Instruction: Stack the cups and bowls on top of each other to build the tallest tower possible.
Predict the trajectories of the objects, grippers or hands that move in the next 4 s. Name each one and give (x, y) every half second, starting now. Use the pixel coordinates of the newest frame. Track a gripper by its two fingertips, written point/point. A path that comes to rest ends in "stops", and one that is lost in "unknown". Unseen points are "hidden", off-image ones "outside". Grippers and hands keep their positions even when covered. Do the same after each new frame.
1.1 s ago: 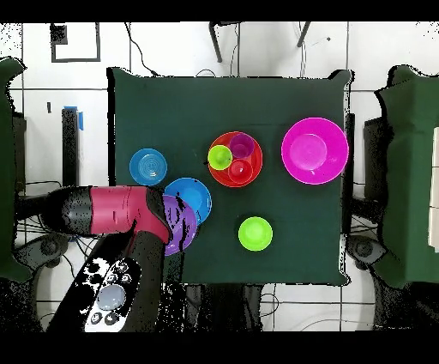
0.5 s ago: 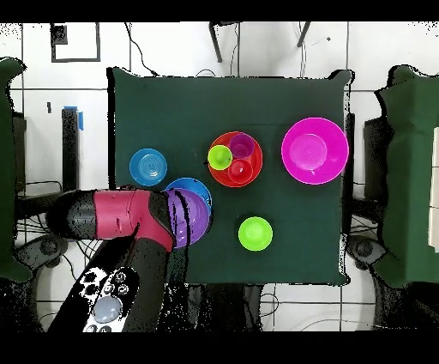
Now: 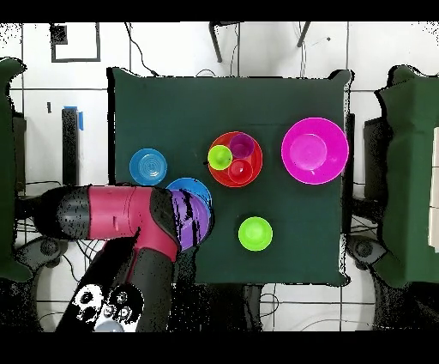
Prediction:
purple plate: (180, 220) (184, 205) (205, 178) (230, 153) (234, 162) (232, 171) (231, 163) (235, 152) (232, 149)
gripper: (152, 200)/(152, 200) (160, 182)/(160, 182) (191, 152)/(191, 152) (216, 131)/(216, 131) (219, 144)/(219, 144) (216, 150)/(216, 150) (215, 139)/(215, 139) (217, 127)/(217, 127) (213, 128)/(213, 128)

